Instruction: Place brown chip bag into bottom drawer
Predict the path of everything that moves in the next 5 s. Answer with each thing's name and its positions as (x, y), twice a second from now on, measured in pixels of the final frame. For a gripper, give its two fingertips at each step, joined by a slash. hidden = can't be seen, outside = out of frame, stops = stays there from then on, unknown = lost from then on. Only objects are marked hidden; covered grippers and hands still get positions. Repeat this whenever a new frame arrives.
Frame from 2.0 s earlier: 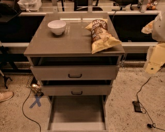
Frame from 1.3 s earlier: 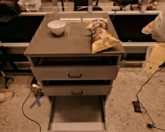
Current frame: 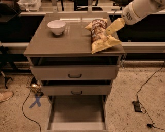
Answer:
brown chip bag: (102, 36) (102, 36) (102, 36) (103, 34) (104, 34) (114, 31) (120, 29) (131, 42) (138, 57) (140, 71) (137, 82)
robot gripper: (105, 34)/(119, 10) (97, 38)/(109, 19) (93, 40)/(103, 23) (97, 39)/(101, 30) (101, 37)/(102, 33) (111, 33)/(112, 30) (118, 31)/(119, 28) (128, 43)/(129, 40) (135, 57)/(135, 55) (136, 71)/(137, 68) (134, 82)/(134, 80)

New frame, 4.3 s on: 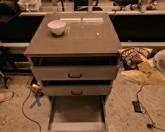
brown chip bag: (141, 67) (138, 78) (135, 90) (130, 107) (126, 115) (116, 119) (98, 128) (87, 131) (83, 131) (74, 129) (66, 125)
robot gripper: (137, 67)/(138, 64) (134, 79)/(135, 76) (132, 90)/(133, 87) (127, 106)/(128, 103) (124, 114)/(125, 111) (115, 118)/(115, 115) (97, 127)/(98, 125) (86, 131)/(87, 129) (82, 131)/(83, 131) (74, 130)/(74, 128) (67, 127)/(67, 125)

